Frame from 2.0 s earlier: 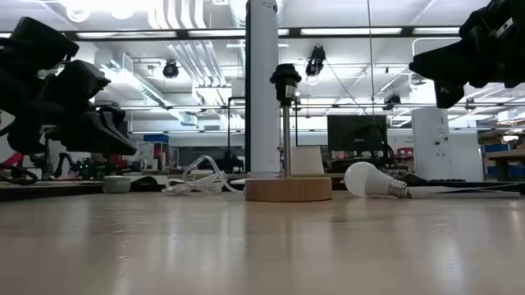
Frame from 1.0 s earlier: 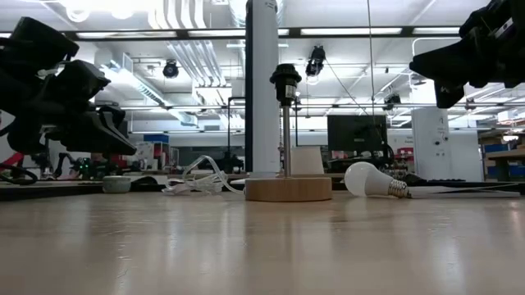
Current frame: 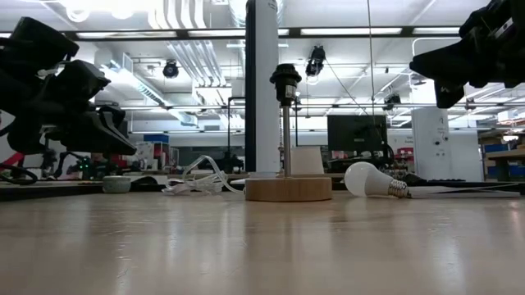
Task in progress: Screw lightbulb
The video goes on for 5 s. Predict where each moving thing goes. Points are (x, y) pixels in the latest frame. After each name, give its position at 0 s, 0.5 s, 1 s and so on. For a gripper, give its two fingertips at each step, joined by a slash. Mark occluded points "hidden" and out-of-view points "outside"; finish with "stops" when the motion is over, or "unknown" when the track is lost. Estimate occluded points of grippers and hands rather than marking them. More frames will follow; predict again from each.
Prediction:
robot's left gripper: (133, 154)/(133, 154) (133, 154)/(133, 154) (133, 154)/(133, 154) (137, 145)/(137, 145) (156, 68)/(156, 68) (159, 52)/(159, 52) (172, 70)/(172, 70) (208, 72)/(208, 72) (207, 80)/(207, 80) (206, 84)/(206, 84) (206, 86)/(206, 86)
robot's right gripper: (413, 62)/(410, 66) (413, 61)/(410, 67) (413, 62)/(410, 66) (413, 62)/(410, 66) (416, 29)/(413, 34) (407, 50)/(407, 56) (395, 90)/(401, 96) (381, 128)/(389, 130) (384, 172)/(391, 165) (377, 196)/(382, 185) (371, 200)/(374, 194)

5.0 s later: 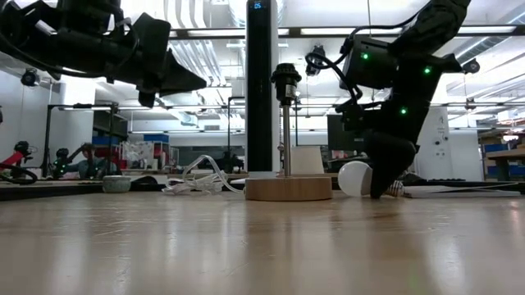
white light bulb: (368, 181) (354, 108) (339, 36) (317, 18) (297, 28) (288, 36) (286, 44) stops
robot's left gripper: (206, 86)/(206, 86) (207, 84)/(207, 84) (209, 49)/(209, 49) (230, 0)/(230, 0) outside outside (276, 5)/(276, 5) (278, 16)/(278, 16) (278, 15)/(278, 15) (271, 16)/(271, 16) (261, 21)/(261, 21)
robot's right gripper: (371, 200)/(374, 194) (372, 156)/(375, 155) (329, 34)/(332, 40) (304, 20)/(307, 27) (280, 33)/(284, 39) (277, 49)/(281, 54) (275, 56)/(281, 62) (274, 59)/(281, 66) (277, 57)/(287, 64) (297, 63)/(305, 71) (319, 46)/(325, 51)

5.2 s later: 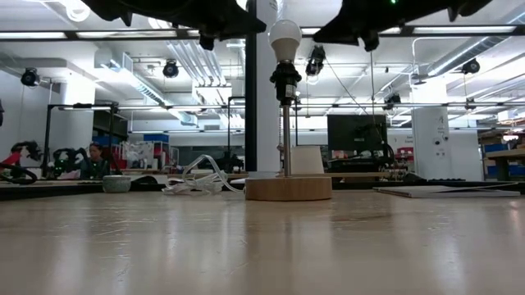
robot's left gripper: (265, 28)/(265, 28) (266, 30)/(266, 30) (267, 37)/(267, 37) (263, 23)/(263, 23) (269, 33)/(269, 33) (268, 36)/(268, 36) (268, 35)/(268, 35) (264, 44)/(264, 44) (267, 32)/(267, 32) (267, 40)/(267, 40) (265, 31)/(265, 31)
robot's right gripper: (314, 39)/(315, 40) (303, 39)/(303, 39) (302, 38)/(302, 38) (310, 48)/(310, 48) (305, 40)/(305, 40) (309, 43)/(309, 43) (302, 46)/(302, 46) (305, 47)/(305, 47) (305, 47)/(305, 47) (302, 45)/(302, 45) (304, 51)/(304, 51)

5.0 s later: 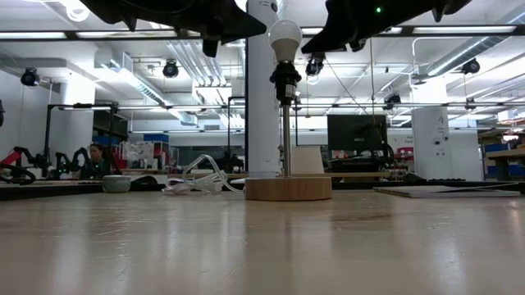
robot's left gripper: (265, 31)/(265, 31) (267, 39)/(267, 39) (264, 32)/(264, 32) (267, 34)/(267, 34) (264, 41)/(264, 41) (268, 31)/(268, 31) (273, 36)/(273, 36) (272, 38)/(272, 38) (269, 41)/(269, 41) (268, 27)/(268, 27) (266, 34)/(266, 34)
robot's right gripper: (303, 49)/(303, 49) (301, 42)/(301, 42) (307, 53)/(307, 53) (301, 44)/(301, 44) (305, 47)/(305, 47) (303, 47)/(303, 47) (301, 44)/(301, 44) (302, 45)/(302, 45) (302, 43)/(302, 43) (306, 46)/(306, 46) (302, 37)/(302, 37)

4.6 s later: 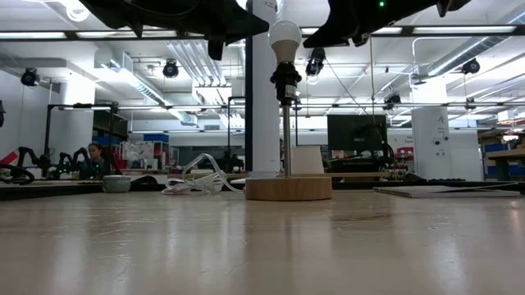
robot's left gripper: (268, 28)/(268, 28) (266, 35)/(266, 35) (260, 31)/(260, 31) (266, 34)/(266, 34) (267, 41)/(267, 41) (267, 47)/(267, 47) (254, 36)/(254, 36) (270, 29)/(270, 29) (271, 32)/(271, 32) (262, 29)/(262, 29) (270, 26)/(270, 26)
robot's right gripper: (305, 43)/(305, 43) (302, 36)/(302, 37) (304, 34)/(304, 34) (308, 39)/(309, 39) (301, 46)/(301, 46) (300, 41)/(300, 41) (306, 48)/(306, 48) (301, 36)/(301, 36) (301, 32)/(301, 32) (305, 24)/(305, 24) (304, 39)/(304, 39)

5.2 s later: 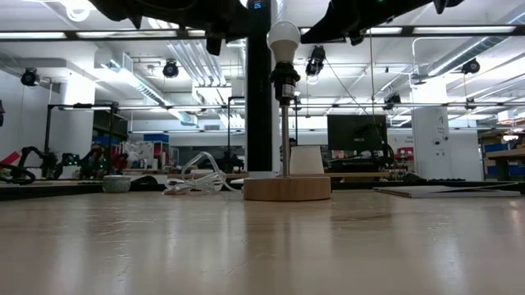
robot's left gripper: (269, 29)/(269, 29) (267, 33)/(267, 33) (266, 27)/(266, 27) (271, 34)/(271, 34) (265, 40)/(265, 40) (264, 29)/(264, 29) (265, 41)/(265, 41) (260, 39)/(260, 39) (268, 38)/(268, 38) (266, 42)/(266, 42) (261, 44)/(261, 44)

